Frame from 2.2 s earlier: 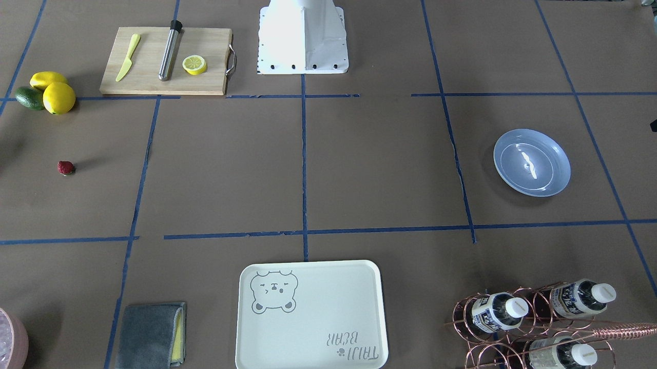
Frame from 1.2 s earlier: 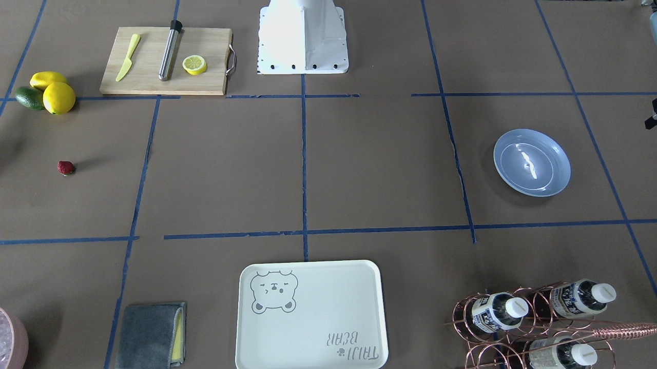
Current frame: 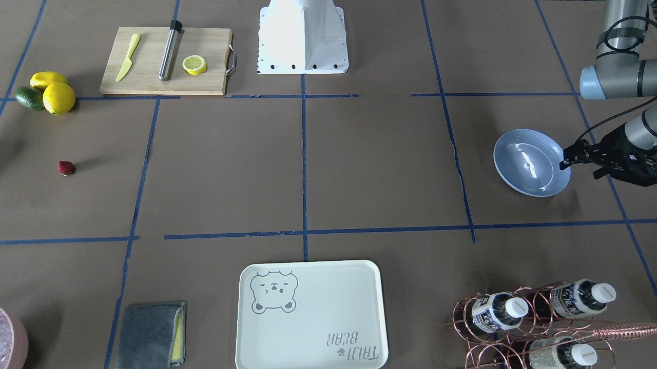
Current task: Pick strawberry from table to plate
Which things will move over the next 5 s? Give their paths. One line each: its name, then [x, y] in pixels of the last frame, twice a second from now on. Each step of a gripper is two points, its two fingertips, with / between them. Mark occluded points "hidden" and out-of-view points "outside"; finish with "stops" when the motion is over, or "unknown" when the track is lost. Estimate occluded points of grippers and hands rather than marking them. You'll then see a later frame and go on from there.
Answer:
blue plate: [532, 162] [525, 163] [519, 165] [448, 154] [356, 142] [324, 147] [296, 151] [300, 154] stops
robot's left gripper: [594, 176]/[561, 167] [582, 178]/[555, 170] [561, 176]/[557, 175] [513, 166]/[511, 165] [373, 140]/[371, 139] [324, 137]/[322, 137] [334, 148]/[332, 148] [338, 150]/[334, 150] [345, 144]/[319, 142] [344, 142]/[314, 139] [343, 141]/[313, 138]
robot's right gripper: outside outside outside outside outside outside outside outside [21, 136]/outside [78, 168]/[42, 171] [83, 170]/[52, 173]

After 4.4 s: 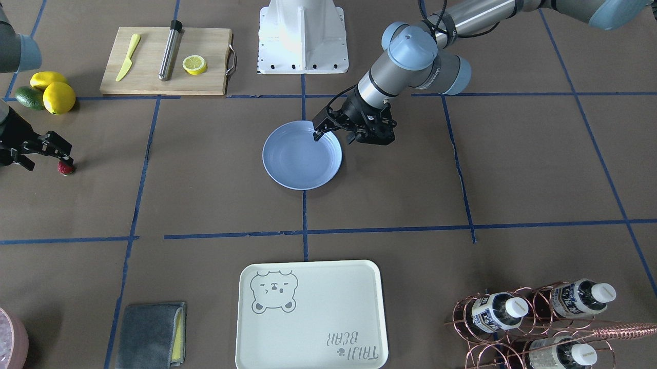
red strawberry: [66, 168] [70, 166] [75, 164] [86, 162] [183, 161] [238, 160] [264, 159] [290, 158] [299, 159] stops
robot's left gripper: [345, 142]/[315, 139] [343, 142]/[313, 138] [342, 141]/[312, 137] [344, 137]/[313, 133] [359, 127]/[330, 121] [386, 131]/[357, 127] [392, 132]/[363, 129] [391, 133]/[362, 129] [391, 132]/[362, 128] [399, 135]/[369, 130] [459, 149]/[426, 138]
robot's right gripper: [70, 164]/[34, 168] [84, 170]/[51, 173] [76, 168]/[61, 169] [98, 165]/[86, 165] [192, 168]/[182, 166] [276, 161]/[265, 158] [307, 163]/[297, 159] [309, 163]/[299, 159] [314, 163]/[293, 154] [293, 151]/[264, 140] [183, 142]/[150, 135]

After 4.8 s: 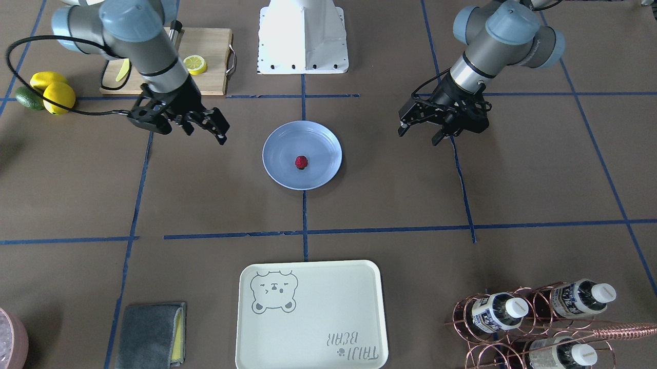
robot's left gripper: [431, 144]/[400, 135] [526, 152]/[491, 137] [643, 143]/[599, 125] outside outside outside outside outside outside outside outside
robot's right gripper: [226, 143]/[195, 135] [87, 139]/[48, 138] outside outside stops

